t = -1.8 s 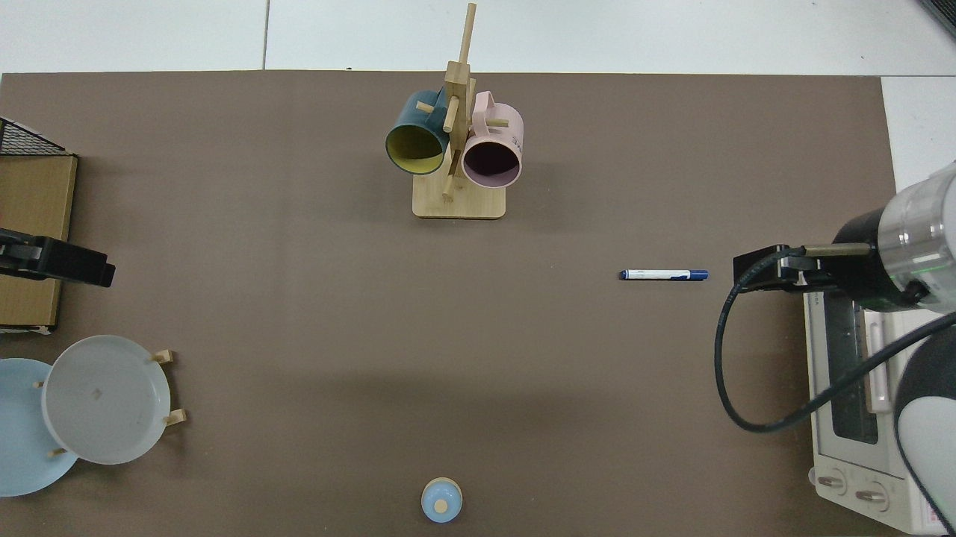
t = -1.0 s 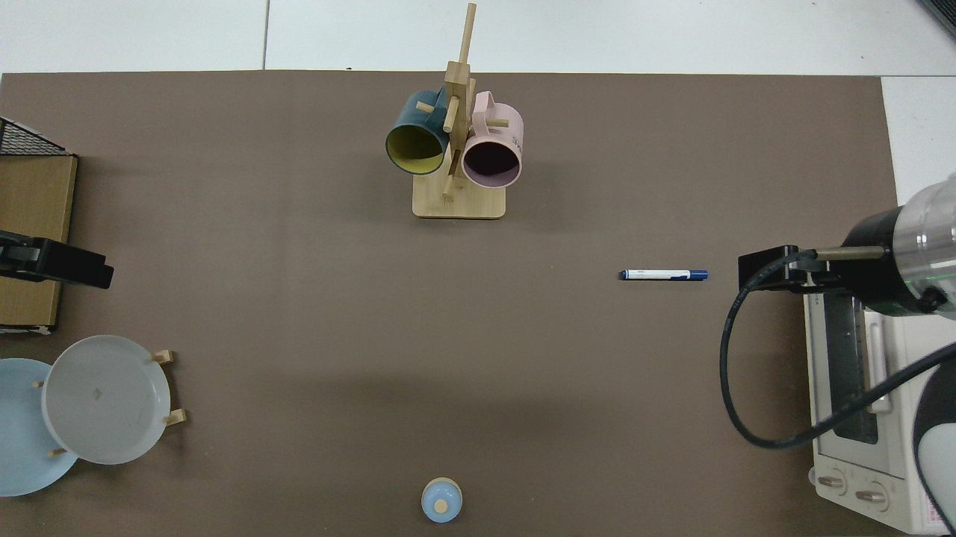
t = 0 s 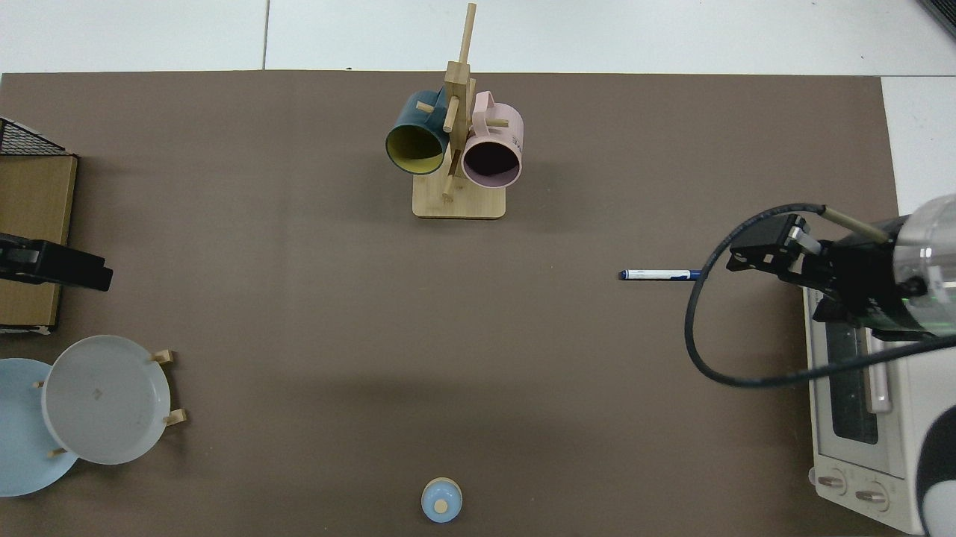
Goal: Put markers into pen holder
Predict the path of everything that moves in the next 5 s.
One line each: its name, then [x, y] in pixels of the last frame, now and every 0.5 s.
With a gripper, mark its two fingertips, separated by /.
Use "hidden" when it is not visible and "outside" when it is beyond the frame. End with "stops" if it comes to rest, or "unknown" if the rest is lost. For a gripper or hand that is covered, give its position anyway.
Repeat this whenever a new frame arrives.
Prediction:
white marker with blue cap: [663, 274] [663, 274] [663, 274] [663, 274] [663, 274] [663, 274] [663, 274] [662, 273] [666, 267] [680, 267] [659, 303]
robot's left gripper: [104, 280]/[17, 269] [95, 286]/[7, 276] [98, 302]/[11, 292] [111, 313]/[25, 301] [116, 318]/[32, 305] [120, 329]/[35, 316] [121, 332]/[37, 319] [122, 334]/[38, 321] [121, 335]/[37, 322] [121, 335]/[37, 322] [130, 341]/[47, 326]
robot's right gripper: [808, 312]/[728, 266] [718, 304]/[680, 233] [678, 279]/[653, 218] [686, 292]/[672, 237] [690, 303]/[678, 252] [682, 308]/[671, 259] [679, 307]/[668, 259] [674, 281]/[671, 267] [675, 274]/[674, 266] [696, 264]/[694, 254] [698, 304]/[694, 291]

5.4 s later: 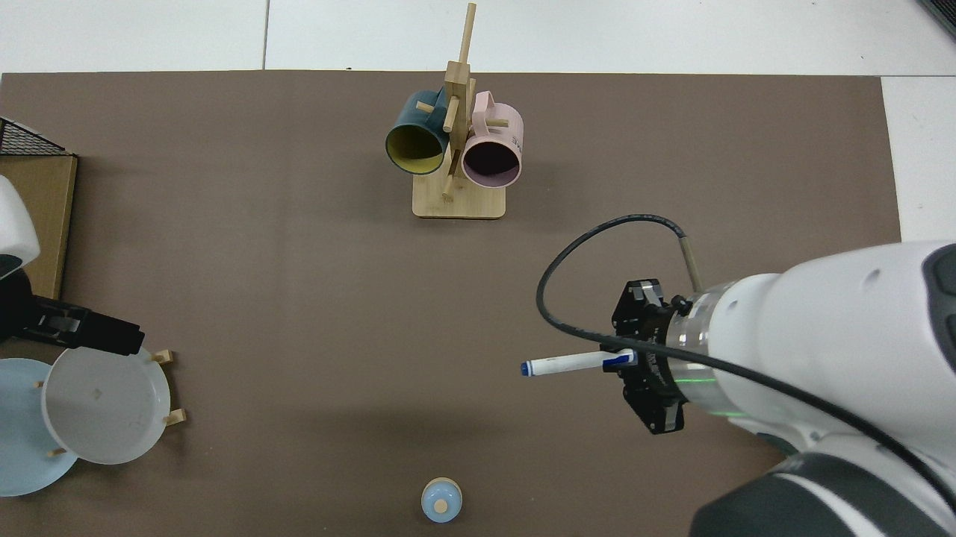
white marker with blue cap: [581, 361] [537, 369] [497, 373] [451, 381] [442, 378] [440, 376] [437, 373] [436, 366] [425, 347] [365, 310] [257, 273]
robot's left gripper: [135, 342]/[52, 325] [170, 350]/[104, 307] [299, 368]/[262, 316] [410, 386]/[374, 308] [412, 404]/[390, 326] [437, 407]/[419, 335] [440, 394]/[428, 347] [438, 380]/[434, 363] [415, 364]/[411, 349] [348, 328]/[343, 313] [228, 292]/[221, 278]
robot's right gripper: [610, 367]/[607, 352] [535, 390]/[533, 374] [523, 378]/[521, 363] [473, 390]/[471, 375] [473, 384]/[470, 369] [472, 382]/[470, 367] [472, 382]/[470, 367] [472, 376]/[470, 361] [519, 384]/[506, 310] [636, 357]/[576, 295] [722, 313]/[637, 291]

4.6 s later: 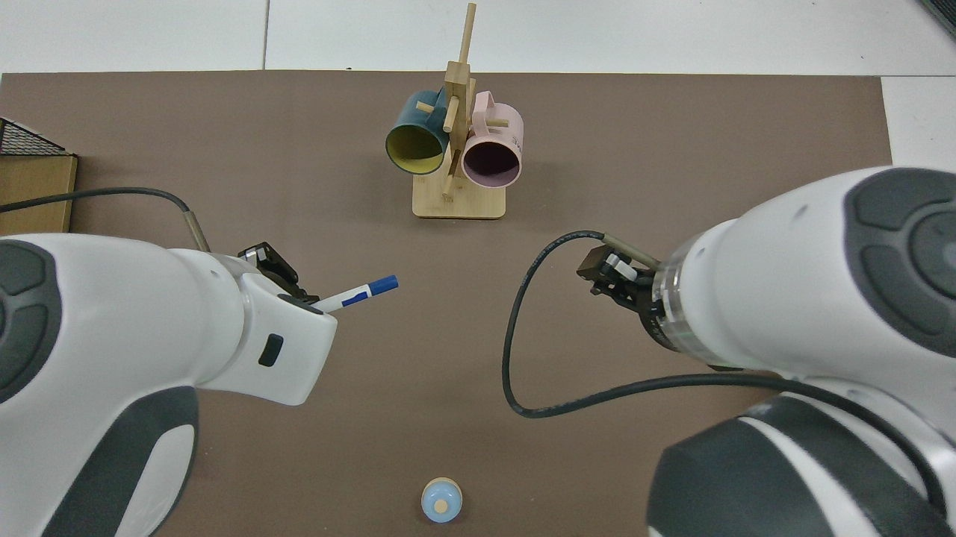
white marker with blue cap: [344, 300] [222, 262] [117, 241] [3, 224] hidden hidden hidden hidden hidden hidden hidden
robot's left gripper: [318, 318]/[312, 304] [193, 285]/[185, 271] [77, 270]/[67, 255] outside outside outside outside outside outside outside outside
robot's right gripper: [668, 342]/[596, 291] [729, 315]/[644, 298] [776, 304]/[695, 306] [790, 300]/[712, 303] [795, 282]/[715, 285] [796, 267]/[716, 270] [795, 271]/[714, 266] stops

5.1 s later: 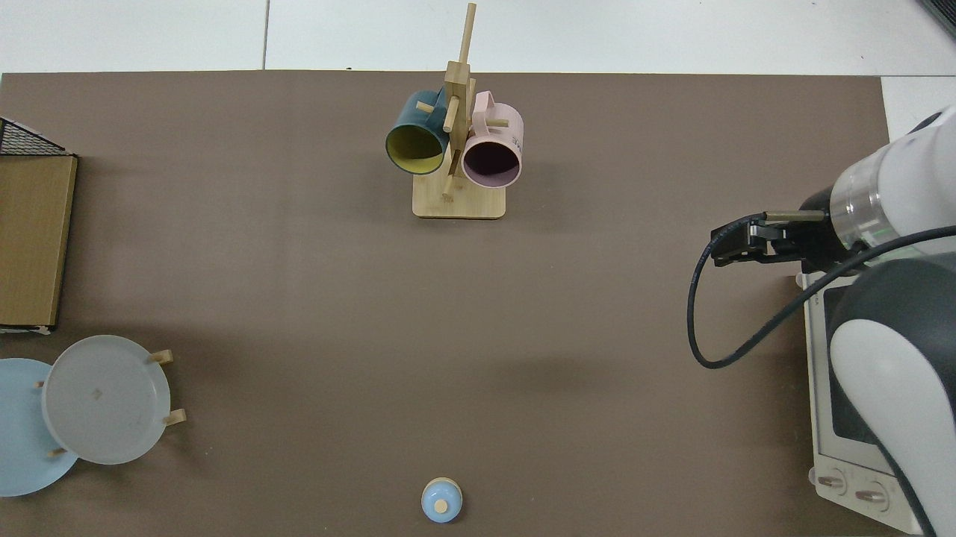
robot's left gripper: outside outside outside outside outside outside outside outside outside [62, 303]/outside [64, 296]/outside

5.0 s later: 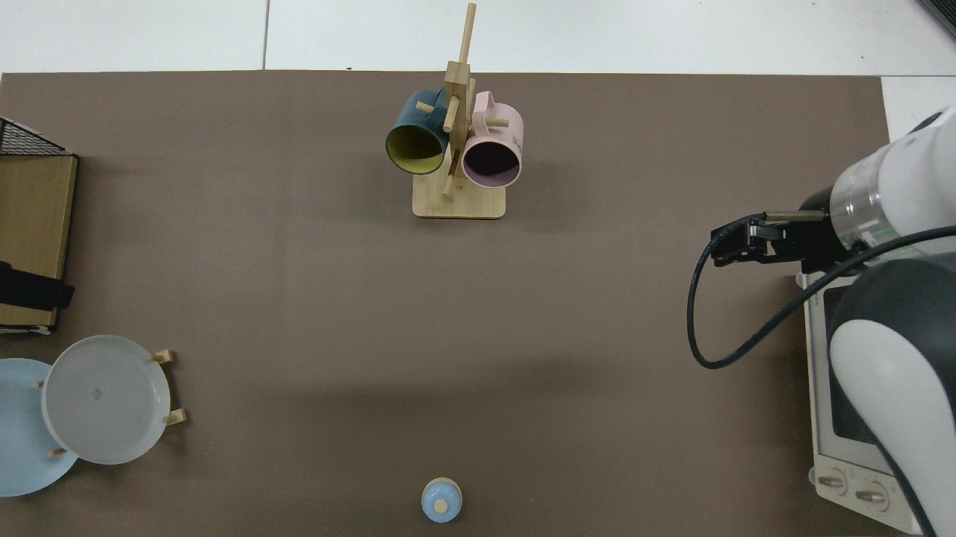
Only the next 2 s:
robot's left gripper: [65, 296]/outside [74, 285]/outside [86, 269]/outside [103, 257]/[18, 246] [103, 256]/[17, 244]

